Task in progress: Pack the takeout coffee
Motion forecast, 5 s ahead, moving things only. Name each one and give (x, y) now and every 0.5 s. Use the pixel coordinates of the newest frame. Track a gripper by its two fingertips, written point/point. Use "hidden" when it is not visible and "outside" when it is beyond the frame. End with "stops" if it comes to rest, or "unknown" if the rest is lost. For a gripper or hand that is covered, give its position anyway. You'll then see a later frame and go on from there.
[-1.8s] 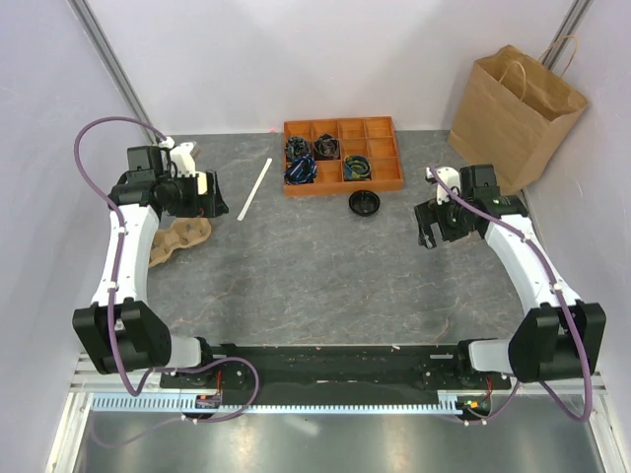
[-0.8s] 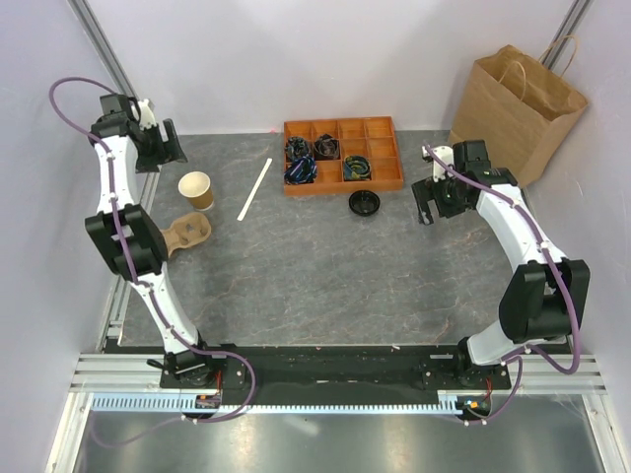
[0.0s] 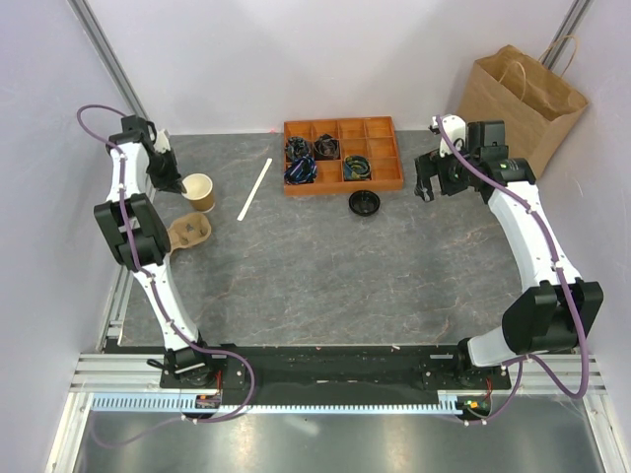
brown paper coffee cup: (198, 192) (286, 197) (322, 243) (331, 256) (333, 260) stops
black plastic lid: (364, 203) (364, 203) (364, 203) (364, 203) (364, 203) (364, 203) (364, 203) (367, 202) (360, 227) (349, 262) (345, 274)
robot's left gripper: (186, 191)/(186, 191) (271, 190)/(271, 190) (316, 239)/(316, 239) (322, 245)/(322, 245) (316, 242)/(328, 250) (277, 183)/(298, 190) (256, 195)/(281, 201) (258, 191)/(284, 203) (293, 193)/(300, 227) (329, 246)/(319, 286) (342, 268)/(338, 285)
robot's right gripper: (417, 192)/(447, 179) (412, 195)/(440, 183) (408, 210)/(434, 199) (405, 213)/(431, 203) (399, 214)/(424, 205) (381, 197)/(400, 193) (374, 202)/(389, 201) (381, 207)/(381, 207) (360, 214)/(360, 214) (345, 260)/(345, 260) (338, 271)/(338, 271)

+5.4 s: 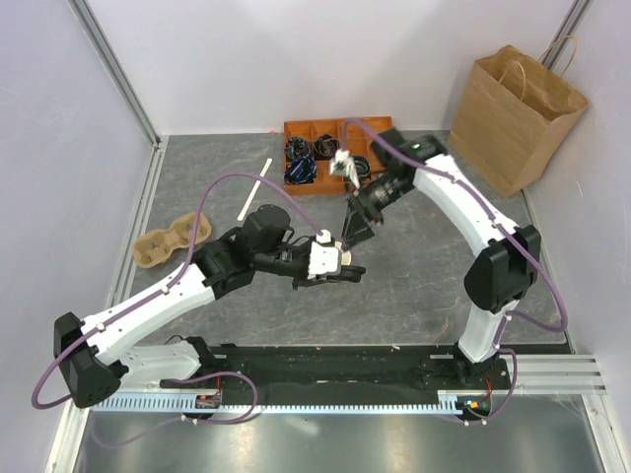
black plastic lid: (344, 273) (322, 220) (326, 225) (327, 224) (326, 222) (328, 223) (330, 225) (336, 239) (334, 251) (332, 250) (334, 257)
robot's left gripper: (342, 270)/(341, 278) (321, 223)/(325, 224) (326, 226)/(328, 224) (326, 225)/(329, 223) (324, 223)/(327, 221) (324, 223)/(327, 221) (312, 230)/(324, 221) (252, 218)/(269, 207) (235, 208)/(253, 197) stops
robot's right gripper: (343, 247)/(343, 235) (374, 189)/(384, 182) (350, 202)/(358, 197) (342, 213)/(349, 209) (338, 217)/(345, 213) (337, 217)/(341, 215) (344, 216)/(344, 216) (340, 232)/(340, 232) (340, 240)/(340, 240) (338, 235)/(338, 235) (340, 245)/(340, 245)

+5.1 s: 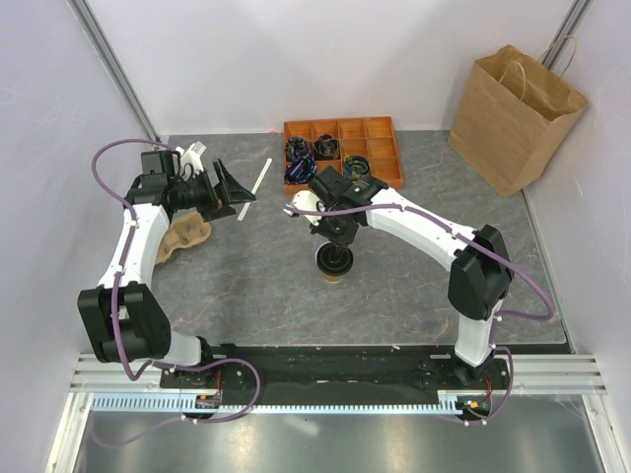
robot's left gripper: (236, 210)/(254, 197) (235, 209)/(253, 197) (235, 206)/(253, 195) (233, 200)/(252, 191) (248, 200)/(262, 196) (290, 224)/(298, 223) (312, 231)/(314, 231) (323, 240)/(325, 242) (318, 246)/(318, 247) (321, 233)/(325, 236) (334, 244)/(336, 244)
robot's right gripper: (339, 245)/(339, 245) (338, 238)/(338, 238) (336, 233)/(336, 233) (332, 236)/(337, 224) (351, 225)/(352, 224) (334, 245)/(334, 245) (334, 252)/(334, 252) (334, 252)/(334, 252) (334, 252)/(334, 252) (332, 244)/(332, 244) (349, 224)/(350, 224)

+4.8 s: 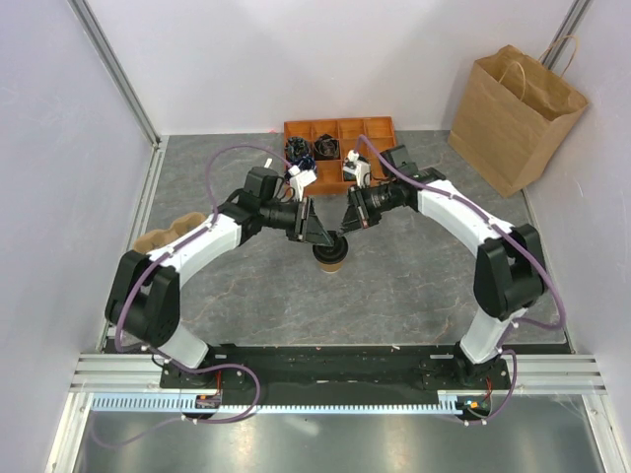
robot's right gripper: (339, 234)/(339, 233) (348, 235)/(351, 233) (346, 235)/(352, 231) (341, 241)/(342, 241) (340, 234)/(343, 232) (337, 247)/(339, 245) (335, 244)/(338, 242) (339, 234)/(342, 232) (339, 240)/(339, 240) (349, 236)/(351, 234) (341, 255)/(342, 254)

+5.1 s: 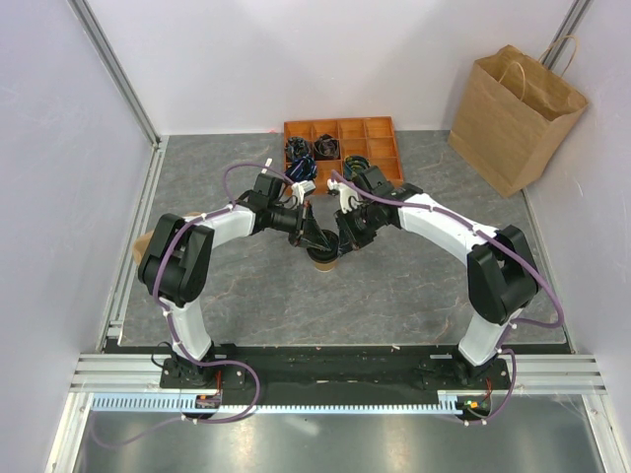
brown paper coffee cup: (323, 252) (323, 252) (323, 253) (322, 253) (321, 250) (321, 250) (320, 250) (320, 250) (320, 250) (320, 250) (308, 235)
black plastic lid: (323, 246) (323, 246) (323, 247) (322, 247) (321, 243) (321, 243) (320, 243) (320, 243) (320, 243) (320, 243) (307, 228)
robot's left gripper: (330, 248)/(330, 248) (330, 248)/(330, 248) (330, 247)/(330, 247) (329, 245)/(331, 244) (318, 234)/(322, 232) (303, 224)/(304, 224) (310, 227)/(311, 227) (309, 239)/(310, 240) (282, 213)/(297, 217) (249, 197)/(272, 198) (218, 191)/(239, 184)
robot's right gripper: (341, 254)/(343, 253) (339, 218)/(341, 217) (329, 233)/(331, 232) (328, 233)/(335, 229) (330, 229)/(336, 224) (330, 236)/(333, 234) (331, 235)/(333, 234) (332, 234)/(333, 233) (325, 233)/(340, 225) (324, 264)/(343, 248) (310, 261)/(330, 247)

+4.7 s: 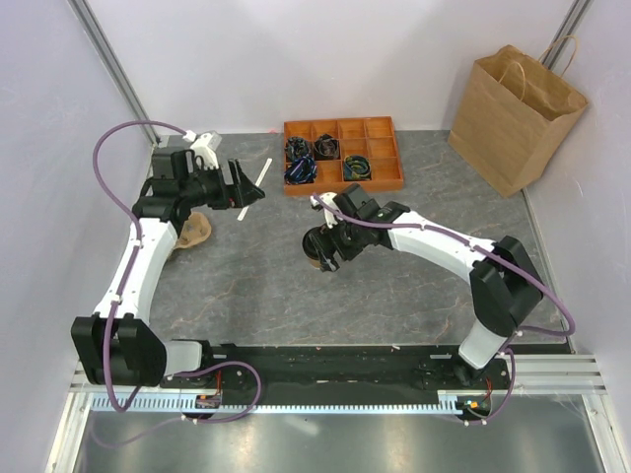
brown paper coffee cup: (320, 249) (302, 227) (290, 215) (285, 210) stops
black plastic lid: (319, 242) (300, 220) (288, 207) (284, 202) stops
brown paper bag: (517, 119) (517, 119) (517, 119) (517, 119) (517, 119) (516, 119) (515, 118) (461, 144) (375, 193) (367, 214) (365, 221)
robot's left gripper: (240, 194)/(263, 193) (215, 191)/(236, 183) (214, 192)/(235, 184) (218, 193)/(239, 188) (221, 194)/(240, 191) (221, 197)/(241, 194) (221, 196)/(241, 194) (221, 196)/(241, 194) (219, 192)/(239, 189) stops
robot's right gripper: (323, 268)/(343, 252) (300, 250)/(320, 237) (285, 227)/(306, 216) (365, 149)/(394, 130) (505, 99)/(548, 87) (520, 122)/(555, 109) (526, 124)/(526, 124) (482, 153)/(482, 153) (403, 213)/(403, 213) (392, 226)/(403, 187) (428, 195)/(468, 181)

